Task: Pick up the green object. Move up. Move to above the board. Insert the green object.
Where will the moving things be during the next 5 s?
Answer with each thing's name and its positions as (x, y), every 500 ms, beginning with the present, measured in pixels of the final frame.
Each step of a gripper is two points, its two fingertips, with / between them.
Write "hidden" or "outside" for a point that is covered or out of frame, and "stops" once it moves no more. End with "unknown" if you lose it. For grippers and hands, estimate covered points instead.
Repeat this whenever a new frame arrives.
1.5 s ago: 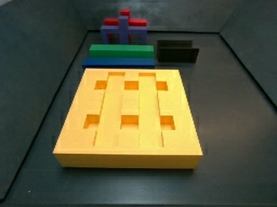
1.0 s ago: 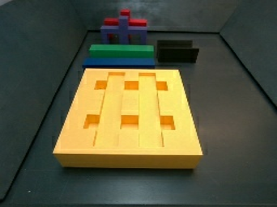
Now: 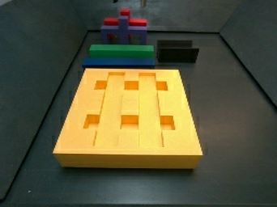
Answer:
robot gripper: (143, 7)/(115, 2) (135, 15)/(114, 8) (126, 23)/(113, 14) (119, 31)/(114, 19) (113, 37)/(116, 25) (108, 42)/(114, 29) (102, 48)/(108, 35) (103, 51)/(108, 39) (108, 52)/(112, 40) stops

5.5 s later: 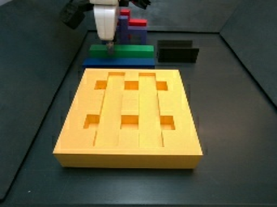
green rectangular bar: (122, 52) (122, 52) (122, 52) (123, 51) (124, 50) (123, 48) (124, 29) hidden hidden hidden hidden
robot gripper: (110, 54)/(113, 42) (110, 56)/(113, 46) (110, 57)/(112, 49) (111, 56)/(113, 49) (113, 55)/(114, 48) (112, 53)/(114, 46) (112, 34)/(113, 27) outside outside outside outside

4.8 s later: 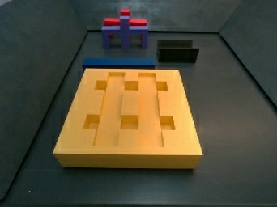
green rectangular bar: hidden hidden hidden hidden (150, 3) (132, 39) (116, 73) (111, 91) (107, 103) (108, 104) (108, 105)
robot gripper: outside outside outside outside outside outside (130, 82)/(102, 80) (124, 99)/(97, 98) (119, 110)/(94, 109) (120, 111)/(95, 110) (121, 112)/(95, 111)

